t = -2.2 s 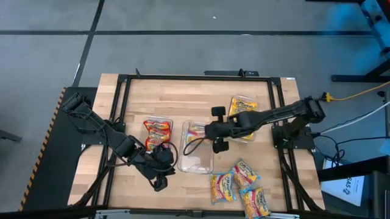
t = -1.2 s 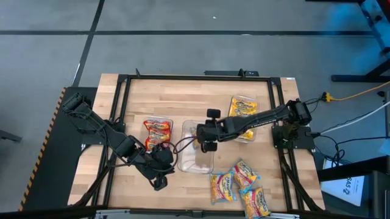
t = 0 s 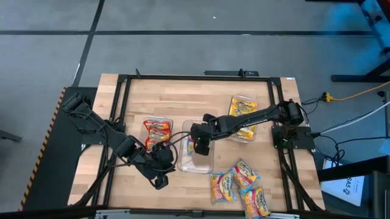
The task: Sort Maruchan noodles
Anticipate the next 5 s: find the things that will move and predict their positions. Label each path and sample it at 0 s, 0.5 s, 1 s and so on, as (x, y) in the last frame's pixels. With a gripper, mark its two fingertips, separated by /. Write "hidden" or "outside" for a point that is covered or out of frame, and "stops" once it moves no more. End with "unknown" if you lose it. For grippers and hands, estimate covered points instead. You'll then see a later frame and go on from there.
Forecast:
robot's left gripper: (175, 169)/(175, 171) (175, 169)/(175, 171) (174, 169)/(174, 171) (174, 168)/(174, 171) (174, 167)/(175, 170) (174, 168)/(174, 170) (174, 168)/(174, 170) (175, 165)/(176, 168) (184, 160)/(184, 162) (195, 147)/(196, 150) (196, 144)/(197, 146)

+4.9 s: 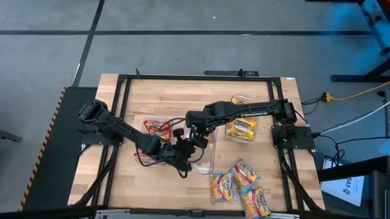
blue-edged Maruchan noodle packet: (200, 141) (199, 142) (199, 143) (198, 147) (197, 155) stops
robot's left gripper: (196, 144)/(197, 146) (197, 154)/(197, 156) (194, 141)/(194, 143) (193, 138)/(193, 140) (189, 145)/(189, 147) (157, 143)/(158, 146) (144, 130)/(144, 132) (140, 124)/(140, 127) stops
robot's right gripper: (198, 133)/(198, 133) (197, 140)/(197, 140) (192, 143)/(192, 143) (197, 140)/(197, 135) (212, 139)/(214, 132) (218, 143)/(220, 136) (189, 147)/(192, 140) (197, 151)/(200, 144) (203, 153)/(206, 146) (202, 155)/(204, 149) (202, 152)/(202, 151)

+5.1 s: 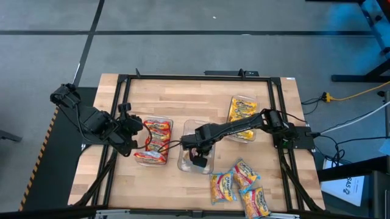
blue-edged Maruchan noodle packet: (196, 155) (196, 137) (200, 130) stops
robot's left gripper: (142, 122)/(142, 125) (142, 121)/(143, 124) (142, 121)/(143, 124) (142, 121)/(143, 124) (142, 122)/(142, 124) (142, 123)/(142, 125) (142, 123)/(142, 125) (142, 123)/(142, 125) (143, 123)/(143, 126) (153, 134)/(154, 136) (161, 142)/(161, 144)
robot's right gripper: (202, 151)/(202, 150) (200, 137)/(200, 136) (203, 125)/(203, 125) (204, 122)/(204, 122) (202, 123)/(202, 123) (200, 123)/(200, 123) (202, 122)/(198, 120) (211, 119)/(208, 114) (219, 144)/(219, 139) (236, 178)/(237, 171) (230, 191)/(234, 187)

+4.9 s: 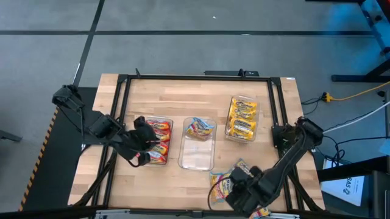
blue-edged Maruchan noodle packet: (222, 187) (222, 187) (222, 187) (219, 184) (225, 182) (226, 168) (218, 146) (208, 134) (202, 132) (199, 135) (198, 138)
robot's left gripper: (160, 141)/(160, 143) (164, 148)/(164, 150) (164, 148)/(164, 150) (163, 148)/(164, 150) (163, 147)/(163, 150) (163, 147)/(163, 150) (163, 147)/(163, 150) (162, 147)/(162, 149) (156, 148)/(157, 150) stops
robot's right gripper: (236, 188)/(240, 184) (230, 188)/(234, 185) (227, 188)/(232, 186) (225, 182)/(226, 182) (224, 182)/(224, 182) (228, 169)/(228, 169) (221, 147)/(221, 147) (208, 126)/(208, 126) (201, 131)/(201, 131) (200, 134)/(200, 134) (196, 135)/(196, 135)

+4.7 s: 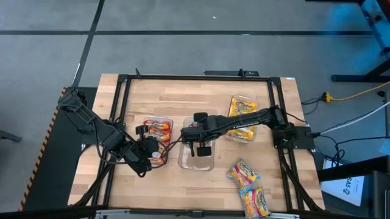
blue-edged Maruchan noodle packet: (244, 175) (244, 175) (244, 175) (244, 175) (244, 175) (244, 175) (244, 175) (244, 175) (244, 175) (242, 173) (236, 166)
robot's right gripper: (198, 134)/(198, 134) (197, 136)/(197, 133) (206, 133)/(207, 129) (224, 176)/(224, 171) (241, 199)/(243, 194) (250, 198)/(254, 196) (250, 167)/(254, 165) (253, 171)/(256, 169) (250, 172)/(254, 170) (249, 174)/(252, 172) (240, 166)/(240, 166)

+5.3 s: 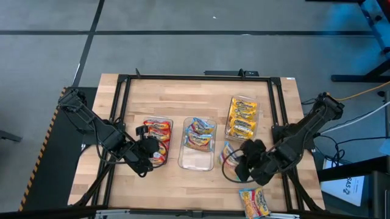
blue-edged Maruchan noodle packet: (233, 158) (210, 135) (199, 140) (197, 147) (197, 151) stops
blue-edged Maruchan noodle packet: (255, 203) (255, 203) (255, 203) (255, 203) (255, 203) (255, 203) (255, 203) (253, 203) (248, 194) (239, 172) (208, 145)
robot's right gripper: (236, 160)/(236, 160) (216, 135)/(216, 135) (202, 143)/(202, 143) (199, 142)/(199, 142) (197, 145)/(199, 141) (237, 163)/(240, 159) (258, 193)/(262, 190) (257, 197)/(262, 196) (254, 192)/(254, 191) (244, 169)/(244, 169) (214, 142)/(214, 142)

